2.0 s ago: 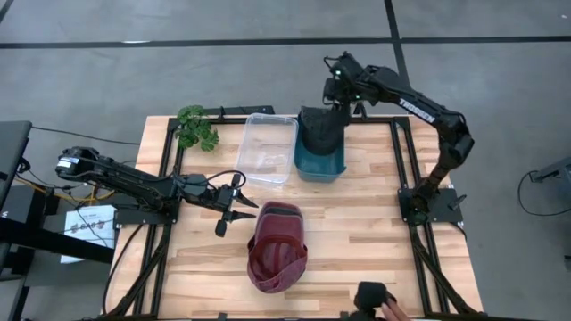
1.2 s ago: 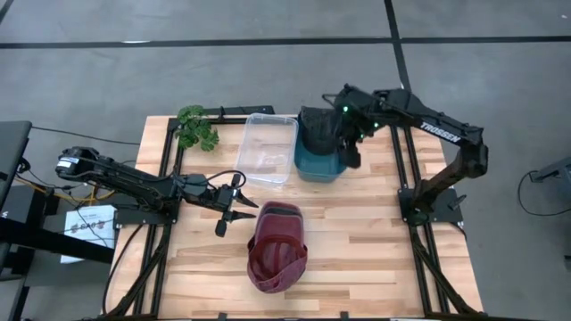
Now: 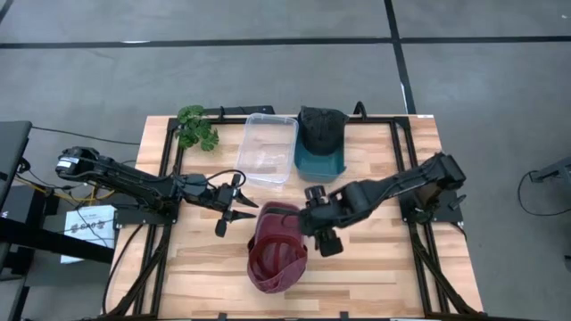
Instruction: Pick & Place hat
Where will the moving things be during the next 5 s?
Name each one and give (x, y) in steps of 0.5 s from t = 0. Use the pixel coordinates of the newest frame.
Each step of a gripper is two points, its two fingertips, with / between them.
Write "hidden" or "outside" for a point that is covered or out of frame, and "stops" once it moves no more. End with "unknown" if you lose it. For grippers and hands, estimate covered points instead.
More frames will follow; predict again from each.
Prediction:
robot's left gripper: (258, 208)/(256, 216) (256, 218)/(253, 226) (240, 250)/(235, 259) (241, 246)/(237, 255) stops
robot's right gripper: (312, 233)/(308, 217) (307, 254)/(304, 237) (310, 277)/(306, 260) (302, 286)/(297, 272) (286, 286)/(280, 274) (281, 279)/(275, 268) (280, 281)/(274, 270) (278, 283)/(273, 275) (278, 278)/(278, 278) (273, 262)/(273, 262) (272, 239)/(272, 239)

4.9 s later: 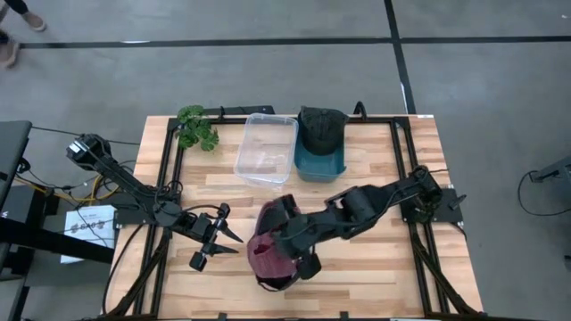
faded maroon cap: (273, 247) (275, 248) (277, 250) (278, 250) (275, 249) (272, 248) (269, 245) (269, 242) (267, 238) (265, 228) (265, 221)
robot's left gripper: (243, 243)/(239, 252) (243, 242)/(239, 251) (254, 232)/(251, 240) (262, 229)/(259, 238) (262, 229)/(259, 238) (262, 229)/(259, 237) (262, 229)/(259, 237) (260, 233)/(260, 233) (259, 238)/(258, 238) stops
robot's right gripper: (272, 243)/(272, 243) (277, 235)/(277, 235) (280, 250)/(280, 250) (278, 250)/(278, 250) (277, 250)/(277, 250) (270, 245)/(270, 245) (262, 229)/(262, 228) (262, 226)/(262, 226) (265, 227)/(264, 226) (266, 222)/(263, 211) (273, 190)/(275, 173)

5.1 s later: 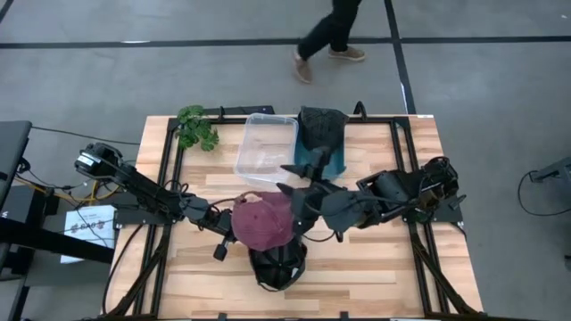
faded maroon cap: (265, 220) (266, 221) (268, 220) (270, 230) (271, 229) (272, 225) (275, 222) (277, 222) stops
robot's right gripper: (277, 183)/(281, 167) (277, 161)/(277, 161) (262, 148)/(262, 148) (274, 197)/(274, 197) (273, 196)/(273, 196) (269, 182)/(269, 182) (273, 161)/(273, 161) (282, 127)/(282, 127) (285, 154)/(285, 154) (316, 203)/(316, 203) (338, 223)/(338, 223)

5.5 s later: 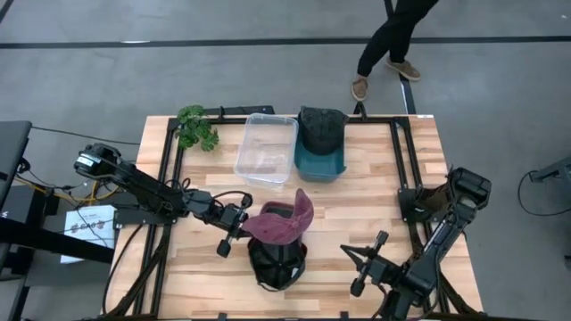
faded maroon cap: (281, 222) (277, 225) (274, 228) (270, 231) (271, 232) (271, 233) (271, 232) (271, 232) (270, 232) (270, 231) (273, 242)
robot's left gripper: (264, 236)/(264, 237) (265, 232)/(265, 232) (256, 228)/(256, 228) (247, 242)/(247, 242) (246, 242)/(245, 243) (244, 242)/(244, 242) (245, 241)/(244, 242) (245, 241)/(244, 242) (245, 241)/(244, 242) (245, 241)/(244, 242) (248, 231)/(246, 240)
robot's right gripper: (340, 244)/(340, 244) (310, 293)/(310, 293) (300, 275)/(300, 275) (297, 269)/(297, 269) (293, 259)/(293, 259) (292, 268)/(292, 267) (284, 253)/(283, 241) (282, 245)/(281, 229) (280, 245)/(279, 230) (279, 240)/(279, 239) (278, 235)/(278, 234)

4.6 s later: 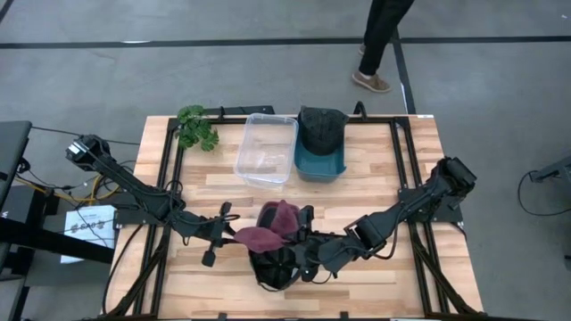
faded maroon cap: (269, 231) (274, 245) (268, 188) (264, 141) (267, 139) (269, 136) stops
robot's right gripper: (279, 240)/(278, 239) (279, 229)/(279, 228) (274, 177)/(274, 176) (266, 125)/(267, 124) (263, 122)/(264, 121) (266, 121)/(266, 120) (267, 127)/(268, 123) (266, 130)/(270, 117) (272, 137)/(274, 122) (285, 190)/(282, 174) (302, 250)/(296, 233)

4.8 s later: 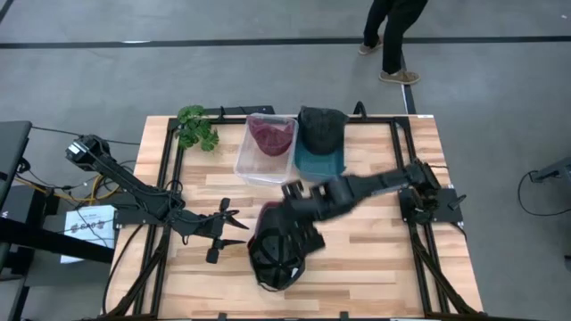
black cap: (277, 250) (277, 250) (277, 250) (277, 250) (277, 250) (279, 254) (280, 259) (285, 239) (284, 226) (280, 251) (271, 240)
robot's left gripper: (248, 230)/(246, 242) (249, 230)/(246, 242) (249, 230)/(247, 242) (249, 230)/(247, 242) (249, 230)/(247, 242) (249, 230)/(247, 242) (249, 230)/(247, 242) (250, 230)/(247, 242) (261, 226)/(259, 238) (273, 226)/(271, 238) (278, 230)/(273, 242)
robot's right gripper: (292, 230)/(286, 213) (312, 260)/(308, 244) (339, 232)/(348, 219) (315, 271)/(315, 254) (301, 278)/(296, 262) (294, 273)/(293, 272) (289, 247)/(289, 247) (297, 227)/(297, 227) (296, 226)/(296, 226) (301, 247)/(301, 247) (294, 245)/(294, 245)

